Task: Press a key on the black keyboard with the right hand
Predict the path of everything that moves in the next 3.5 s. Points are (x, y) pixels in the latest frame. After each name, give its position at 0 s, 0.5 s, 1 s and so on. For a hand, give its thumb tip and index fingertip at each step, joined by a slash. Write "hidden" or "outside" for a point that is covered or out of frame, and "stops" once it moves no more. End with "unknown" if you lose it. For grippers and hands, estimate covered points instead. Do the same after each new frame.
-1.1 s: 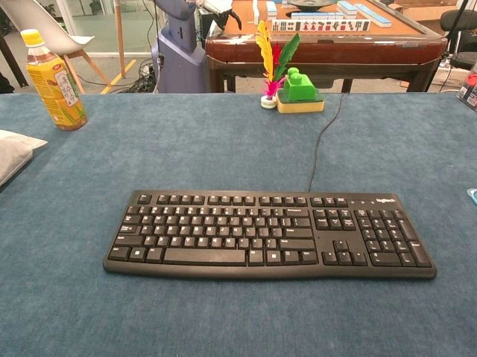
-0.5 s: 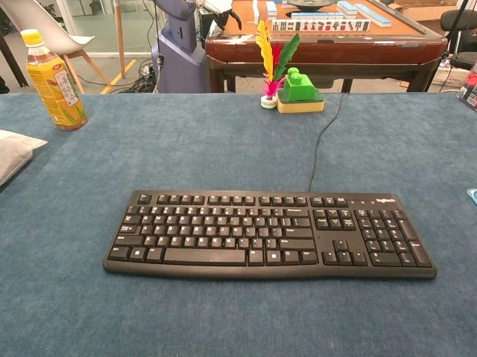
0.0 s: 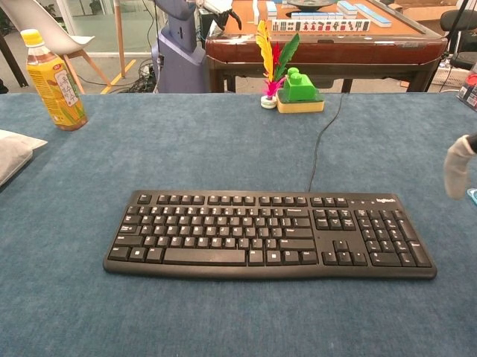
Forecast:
right robot hand: (476, 162)/(455, 196) (421, 188)/(387, 216) (367, 217)/(332, 236) (349, 234)/(321, 251) (343, 236)/(318, 251) (332, 237)/(309, 255) (330, 241)/(310, 260) (367, 192)/(333, 213)

